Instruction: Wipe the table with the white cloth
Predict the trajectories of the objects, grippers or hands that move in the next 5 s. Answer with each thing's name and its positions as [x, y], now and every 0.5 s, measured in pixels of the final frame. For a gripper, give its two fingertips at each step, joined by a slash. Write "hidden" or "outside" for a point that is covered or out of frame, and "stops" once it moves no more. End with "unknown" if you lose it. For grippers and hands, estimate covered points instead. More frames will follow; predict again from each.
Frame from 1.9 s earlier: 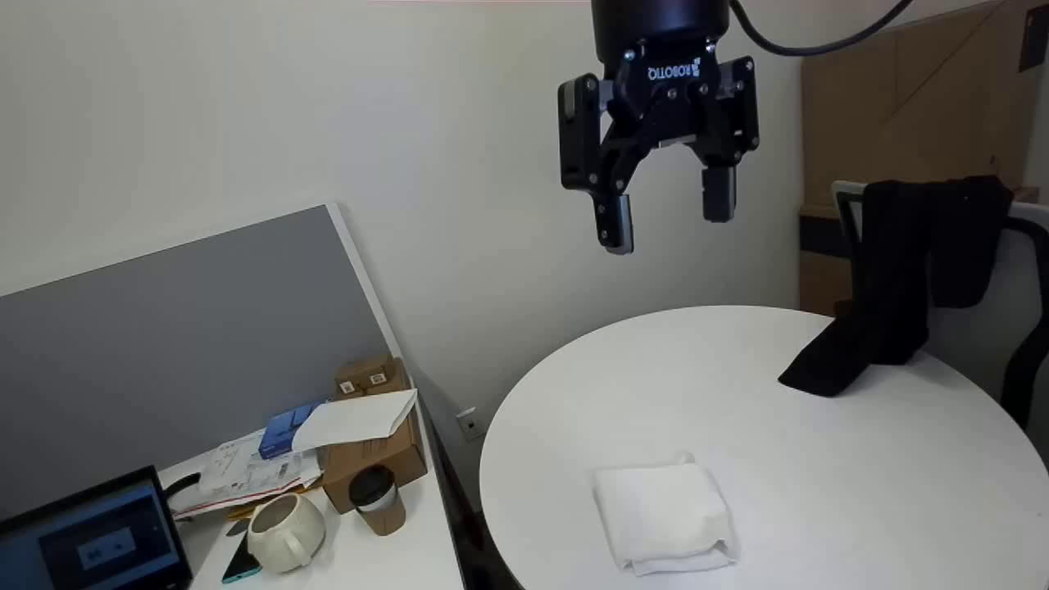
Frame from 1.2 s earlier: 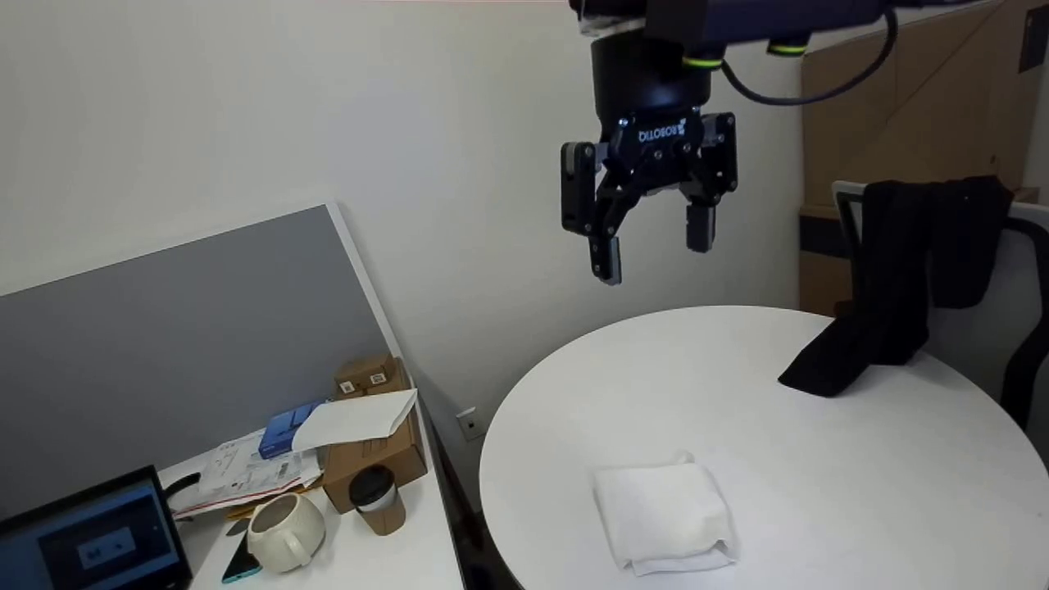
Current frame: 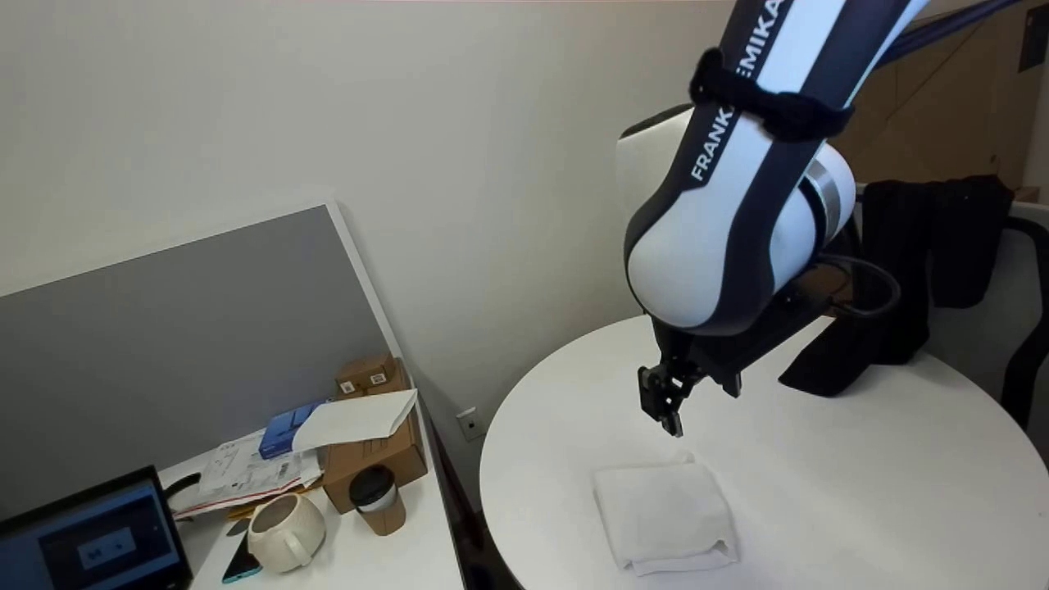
folded white cloth: [664, 516] [664, 516] [664, 516] [665, 517] [668, 517] [684, 514] [724, 500] [781, 491] [912, 507] [935, 534] [817, 551]
gripper: [728, 395]/[676, 432] [717, 421]/[670, 457] [687, 456]/[645, 490] [677, 480]/[645, 508] [674, 503]/[665, 511] [670, 506]/[668, 508] [693, 498]/[691, 499] [776, 480]/[774, 481] [920, 492]/[917, 492] [950, 524]/[947, 525] [812, 540]/[809, 541]

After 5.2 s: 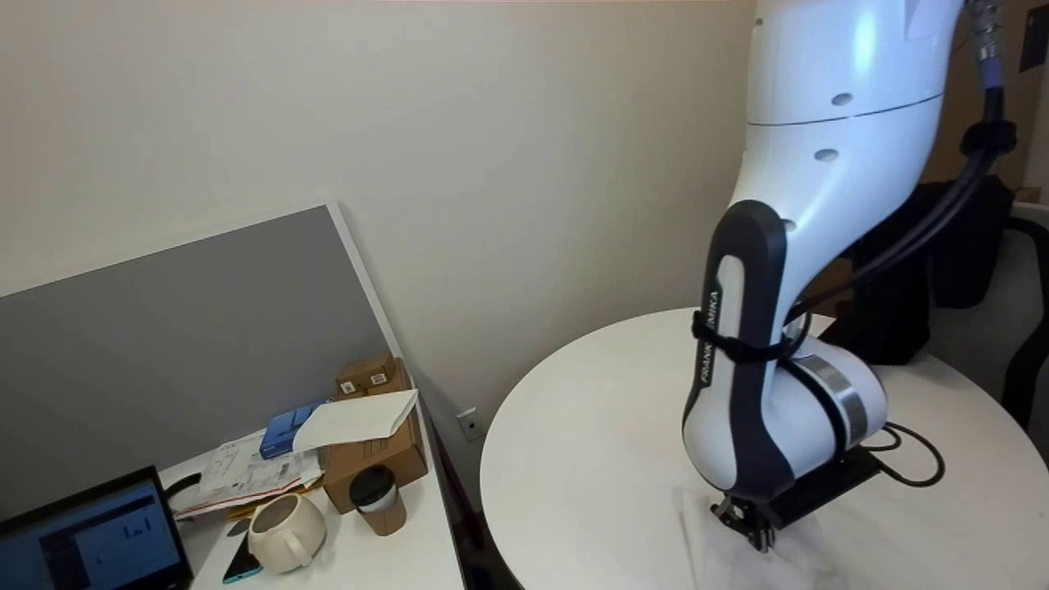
folded white cloth: [757, 557] [751, 525] [745, 492] [765, 467] [831, 465] [823, 526] [774, 556] [765, 535] [789, 494] [813, 452] [850, 462]
gripper: [764, 546]/[761, 548] [705, 532]/[702, 533] [708, 487]/[705, 488] [773, 450]/[771, 451] [836, 454]/[834, 455] [832, 517]/[829, 518] [772, 555]/[770, 557] [741, 533]/[738, 535] [744, 486]/[741, 488] [811, 441]/[809, 442] [859, 449]/[857, 449]

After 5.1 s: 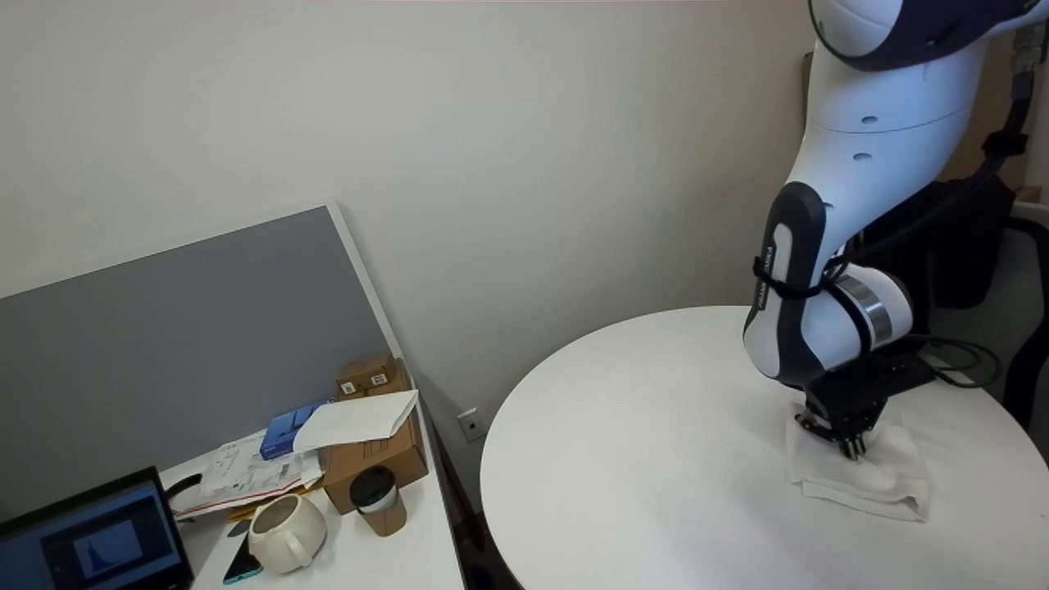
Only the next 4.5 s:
folded white cloth: [856, 464] [817, 551] [789, 588] [840, 581] [911, 555] [869, 515] [772, 496] [703, 486] [693, 492] [693, 492]
gripper: [857, 455]/[855, 456] [819, 539]/[817, 541] outside outside [929, 545]/[926, 547] [869, 495]/[866, 496] [777, 474]/[774, 475] [698, 474]/[688, 479] [764, 498]/[721, 516] [809, 494]/[738, 514]

